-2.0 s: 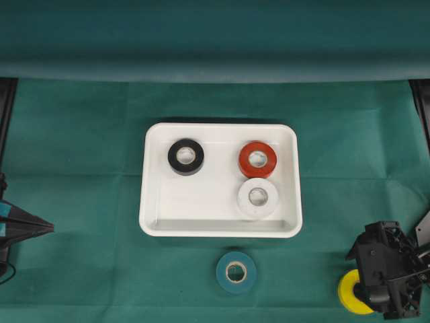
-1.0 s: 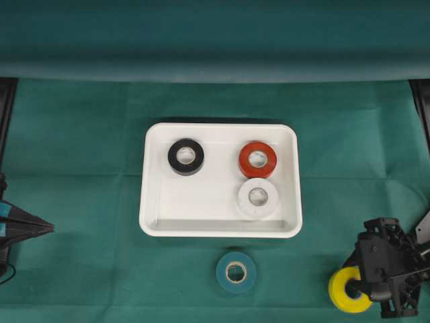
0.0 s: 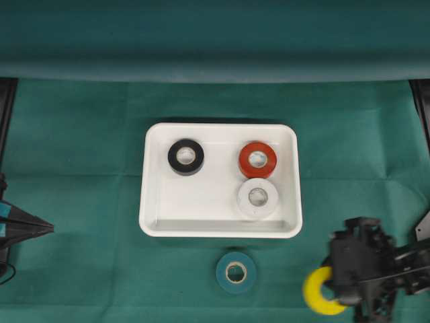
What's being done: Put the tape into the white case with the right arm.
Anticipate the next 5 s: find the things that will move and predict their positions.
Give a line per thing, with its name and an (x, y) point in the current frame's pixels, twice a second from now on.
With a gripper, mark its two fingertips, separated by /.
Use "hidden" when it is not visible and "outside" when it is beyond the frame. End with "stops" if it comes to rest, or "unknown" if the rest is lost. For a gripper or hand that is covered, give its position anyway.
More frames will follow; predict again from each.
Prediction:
yellow tape roll: (326, 291) (256, 306) (237, 277) (231, 230) (226, 182) (222, 155) (220, 156) stops
right gripper: (320, 266)/(324, 283) (245, 285)/(247, 301) (231, 256)/(230, 271) (228, 210)/(226, 225) (225, 163)/(223, 178) (230, 135)/(227, 152) (247, 133)/(242, 156) (265, 132)/(259, 160) (330, 148)/(322, 180) (356, 162)/(347, 195) (352, 190)/(350, 226)

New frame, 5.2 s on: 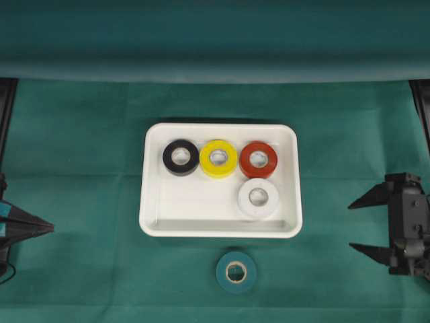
teal tape roll: (236, 272) (236, 272) (236, 272) (236, 272) (236, 272) (236, 272) (236, 272) (236, 272) (236, 269) (230, 267) (210, 269)
right gripper: (348, 207)/(349, 244) (347, 220)/(350, 257) (325, 233)/(330, 270) (279, 251)/(288, 287) (249, 263)/(259, 296) (234, 269)/(246, 298) (228, 271)/(239, 297) (227, 275)/(236, 293) (229, 275)/(235, 289) (224, 273)/(230, 287) (206, 276)/(212, 290)

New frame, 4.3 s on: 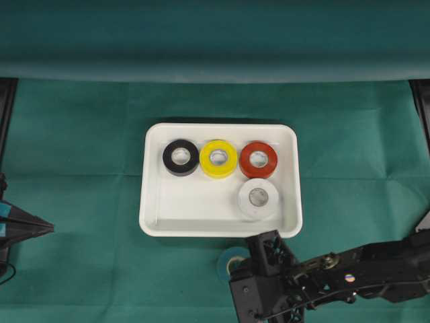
teal tape roll: (237, 266) (218, 269) (198, 271) (186, 244) (181, 200) (181, 190) stops
right gripper: (230, 272)/(236, 286) (213, 275)/(219, 289) (196, 277)/(201, 291) (181, 251)/(185, 265) (177, 202)/(180, 219) (200, 190)/(202, 213) (230, 189)/(231, 220) (260, 189)/(260, 227) (303, 197)/(305, 234) (345, 199)/(346, 237) (356, 208)/(358, 247)

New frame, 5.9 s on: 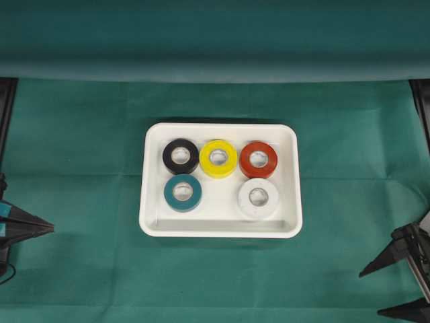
blue tape roll: hidden hidden hidden hidden hidden hidden hidden hidden hidden (224, 308) (221, 256)
right gripper: (359, 275)/(377, 312) (341, 291)/(360, 316) (323, 307)/(344, 319) (306, 322)/(327, 322) outside outside outside outside outside (216, 286)/(221, 303) (216, 235)/(219, 252)

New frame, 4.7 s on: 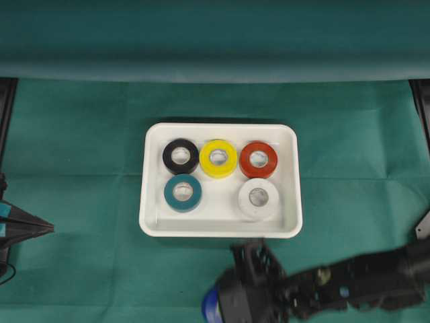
blue tape roll: (224, 308) (219, 231) (221, 199) (222, 194) stops
right gripper: (216, 286)/(221, 303) (217, 210)/(219, 227) (220, 178)/(220, 194) (221, 173)/(220, 189) (226, 168)/(224, 193) (253, 169)/(250, 200) (292, 175)/(289, 208) (318, 181)/(316, 216) (337, 187)/(335, 223) (355, 193)/(354, 231) (356, 215)/(360, 254)

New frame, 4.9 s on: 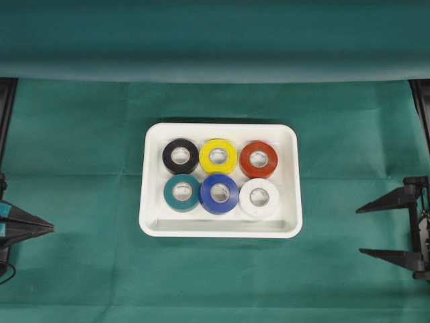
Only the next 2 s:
right gripper: (355, 211)/(359, 250) (357, 227)/(364, 266) stops

